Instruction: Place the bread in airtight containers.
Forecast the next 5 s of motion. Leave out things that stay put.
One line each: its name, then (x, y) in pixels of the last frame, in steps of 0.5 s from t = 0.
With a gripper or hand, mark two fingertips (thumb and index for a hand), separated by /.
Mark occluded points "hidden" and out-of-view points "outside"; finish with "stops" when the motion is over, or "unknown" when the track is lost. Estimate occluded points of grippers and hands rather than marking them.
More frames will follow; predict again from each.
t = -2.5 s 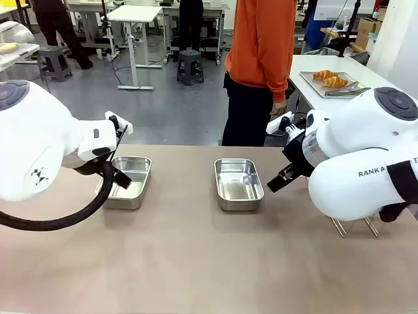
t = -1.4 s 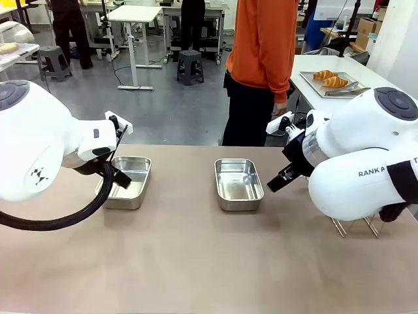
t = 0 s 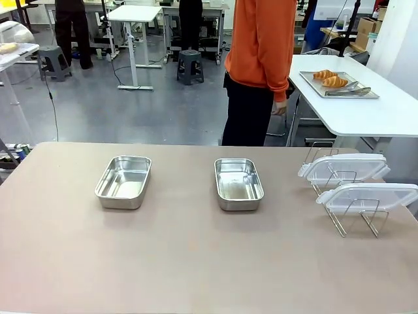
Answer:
golden croissant: (335, 82) (335, 82) (335, 82) (335, 82) (335, 82) (328, 66) (301, 57) (253, 57) (213, 61) (199, 70) (185, 79)
golden croissant: (325, 75) (325, 75) (325, 75) (325, 75) hidden (320, 57) (311, 55) (274, 57) (240, 63) (228, 72) (217, 82)
metal baking tray: (338, 85) (338, 85) (338, 85) (338, 85) (338, 84) (330, 70) (307, 63) (257, 62) (214, 65) (200, 75) (185, 85)
metal tongs: (348, 90) (348, 90) (348, 90) (348, 90) (348, 90) (340, 74) (295, 64) (232, 59) (185, 60) (168, 68) (150, 77)
hand on the left: (285, 111)/(280, 116) (286, 111)/(280, 116) (289, 110)/(283, 115) (339, 84)/(335, 92) (348, 92)/(344, 99) (333, 79)/(329, 87) (280, 66)/(280, 73) (218, 59)/(215, 65) (173, 57)/(169, 64) (156, 64)/(152, 71) (140, 71)/(134, 78)
hand on the right: outside outside outside outside outside (315, 52)/(320, 54) (312, 50)/(317, 53) (284, 53)/(290, 58) (254, 59)/(259, 67) (244, 67)/(250, 76) (233, 75)/(241, 86)

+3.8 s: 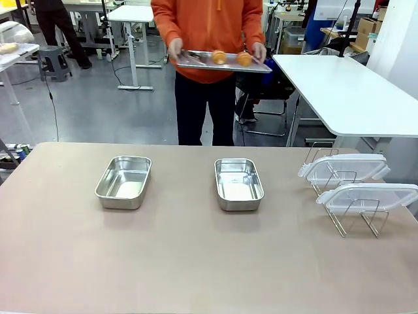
golden croissant: (219, 58) (205, 66) (190, 75) (179, 85) (182, 91) (187, 90) (189, 87) (188, 86) (185, 84) stops
golden croissant: (244, 59) (233, 68) (221, 78) (213, 88) (218, 94) (223, 93) (225, 90) (222, 88) (219, 86) (219, 83) (219, 82)
metal baking tray: (220, 61) (205, 71) (191, 81) (179, 91) (182, 98) (186, 97) (189, 93) (187, 92) (186, 90) (185, 87) (186, 86)
metal tongs: (193, 57) (175, 65) (157, 73) (143, 82) (144, 89) (148, 88) (151, 85) (150, 84) (148, 82) stops
hand on the left: (180, 54)/(176, 61) (163, 61)/(158, 68) (146, 68)/(141, 75) (133, 76)/(127, 83) (132, 83)/(126, 90) (136, 81)/(130, 88) (140, 77)/(134, 85) (138, 78)/(133, 85) (137, 76)/(131, 84) stops
hand on the right: (258, 56)/(263, 63) (248, 64)/(254, 72) (237, 72)/(245, 82) (230, 80)/(239, 91) (234, 86)/(244, 97) (240, 85)/(249, 97) (243, 83)/(251, 95) (242, 83)/(249, 93) (241, 82)/(246, 91) stops
robot's left gripper: outside outside outside outside outside outside (22, 97)/(11, 90) (57, 92)/(28, 88) (55, 112)/(22, 112) (64, 111)/(31, 111) (103, 147)/(72, 144)
robot's right gripper: outside outside outside outside outside outside (398, 96)/(398, 97) (339, 105)/(316, 102) (314, 120)/(289, 117) (307, 125)/(281, 123) (273, 148)/(243, 151)

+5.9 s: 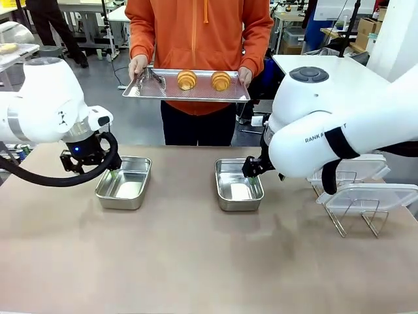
stainless steel container: (124, 183) (124, 183) (123, 182) (121, 181) (120, 174) (115, 147) (112, 137) stops
stainless steel container: (238, 184) (238, 184) (240, 184) (241, 184) (244, 178) (253, 154) (263, 139) stops
golden croissant: (187, 80) (187, 80) (187, 79) (187, 79) (187, 78) (186, 78) (185, 78) (184, 81) (184, 85) (147, 103) (120, 124)
metal tongs: (150, 78) (151, 78) (151, 78) (151, 78) (151, 77) (150, 77) (149, 77) (155, 76) (174, 73) (146, 85) (121, 99)
hand on the left: (138, 72)/(133, 80) (139, 71)/(132, 80) (139, 70)/(132, 80) (139, 69)/(132, 80) (139, 68)/(132, 79) (140, 67)/(131, 78) (146, 69)/(132, 78) (160, 70)/(142, 76) (175, 62)/(162, 70) (151, 71)/(135, 79) (131, 83)/(110, 89)
robot's left gripper: (116, 180)/(86, 181) (117, 186)/(87, 187) (107, 185)/(97, 186) (103, 186)/(102, 186) (105, 182)/(104, 182) (97, 147)/(95, 147) (97, 143)/(95, 143) stops
robot's right gripper: (279, 181)/(250, 184) (273, 190)/(254, 191) (271, 192)/(256, 192) (261, 192)/(259, 191) (262, 189)/(260, 189) (276, 154)/(275, 154) (283, 146)/(282, 146) stops

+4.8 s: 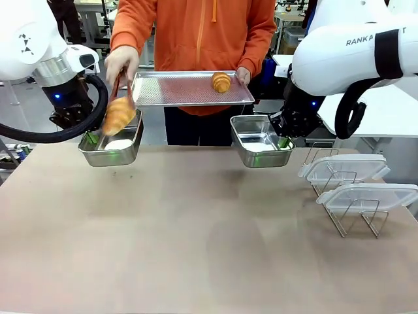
stainless steel container: (112, 137) (112, 137) (112, 137) (113, 142) (116, 164) (120, 180) (121, 186) stops
golden croissant: (119, 116) (121, 137) (121, 137) (122, 142) (125, 165) (128, 180) (129, 187) stops
golden croissant: (221, 82) (225, 82) (221, 84) (218, 81) (211, 79) (218, 80) (221, 81) (221, 83) (222, 83) (223, 76) (252, 124)
metal baking tray: (188, 88) (194, 89) (191, 92) (186, 86) (177, 83) (186, 85) (189, 87) (189, 90) (190, 93) (193, 93) (198, 87)
metal tongs: (121, 95) (120, 105) (145, 77) (150, 82) (141, 77) (151, 79) (169, 78) (192, 73) (210, 68) (210, 65) (239, 102)
hand on the left: (131, 79)/(111, 86) (131, 89)/(109, 94) (152, 64)/(134, 72) (157, 74)/(139, 80) (142, 66)/(123, 76) (155, 69)/(135, 81) (170, 66)/(154, 79) (188, 61)/(177, 72) (202, 56)/(195, 67) (201, 53)/(195, 65) (230, 77)/(221, 91)
hand on the right: (241, 79)/(246, 86) (244, 77)/(249, 83) (242, 80)/(246, 86) (239, 78)/(244, 85) (232, 78)/(237, 85) (239, 78)/(243, 85) (242, 79)/(246, 85) (242, 80)/(246, 85) (242, 80)/(247, 86) (244, 79)/(249, 85) (249, 78)/(253, 83)
robot's left gripper: (96, 143)/(94, 143) (96, 143)/(94, 143) (96, 143)/(94, 143) (96, 144)/(95, 144) (102, 175)/(100, 175) (105, 191)/(104, 191) (111, 190)/(98, 191) (112, 179)/(92, 179) (78, 129)/(55, 131) outside outside/(1, 126)

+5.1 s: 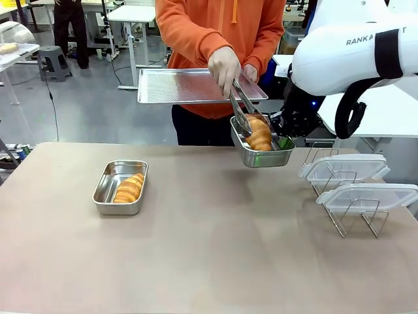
stainless steel container: (262, 141) (258, 147) (255, 152) (249, 164) (245, 180) (249, 185) stops
golden croissant: (258, 134) (253, 142) (249, 150) (243, 165) (240, 182) (243, 187) stops
metal baking tray: (199, 86) (192, 87) (186, 88) (177, 89) (181, 85) (224, 75) (272, 66) (301, 69) (330, 72) (333, 79) (336, 85)
metal tongs: (245, 109) (206, 99) (167, 90) (138, 83) (143, 80) (197, 72) (263, 68) (302, 73) (340, 77) (343, 84) (345, 89)
hand on the left: (236, 82)/(227, 96) (205, 80)/(191, 90) (173, 78)/(156, 85) (147, 75)/(128, 81) (142, 69)/(125, 80) (181, 66)/(171, 79) (247, 70)/(243, 79) (295, 76)/(290, 84) (344, 81)/(338, 88) (348, 88)/(342, 95) (347, 93)/(342, 100)
hand on the right: (250, 77)/(254, 83) (243, 78)/(248, 84) (237, 79)/(241, 85) (228, 80)/(233, 86) (228, 75)/(234, 80) (248, 58)/(255, 63) (263, 47)/(270, 50) outside outside outside outside
robot's right gripper: (283, 147)/(281, 147) (283, 147)/(281, 147) (283, 148)/(281, 148) (262, 175)/(260, 175) (265, 188)/(263, 188) (272, 193)/(263, 193) (277, 183)/(260, 182) (287, 116)/(262, 114) (319, 99)/(308, 101) (339, 118)/(343, 131) (338, 122)/(344, 137)

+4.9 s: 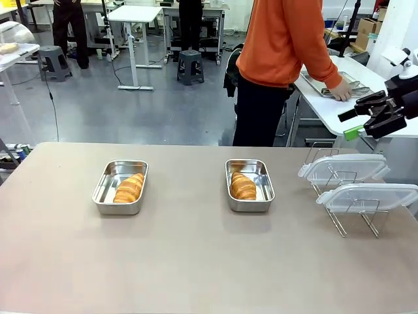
hand on the left: (351, 94)/(346, 101) (334, 90)/(327, 97) (272, 112)/(266, 116) (265, 97)/(260, 101) (266, 107)/(262, 112) (274, 105)/(270, 111) (288, 111)/(282, 115) (229, 99)/(225, 105) (200, 98)/(197, 102) (171, 104)/(169, 109) (168, 110)/(166, 115)
hand on the right: outside outside outside outside outside outside outside (282, 94)/(278, 96) (268, 100)/(266, 103) (248, 108)/(250, 111) (244, 116)/(246, 120)
robot's right gripper: (338, 121)/(344, 136) (339, 122)/(344, 137) (339, 122)/(344, 137) (339, 122)/(344, 137) (339, 117)/(344, 134) (336, 123)/(347, 145) (346, 135)/(358, 156) (353, 135)/(364, 158) (349, 143)/(361, 166) (349, 155)/(356, 170) (351, 156)/(357, 169)

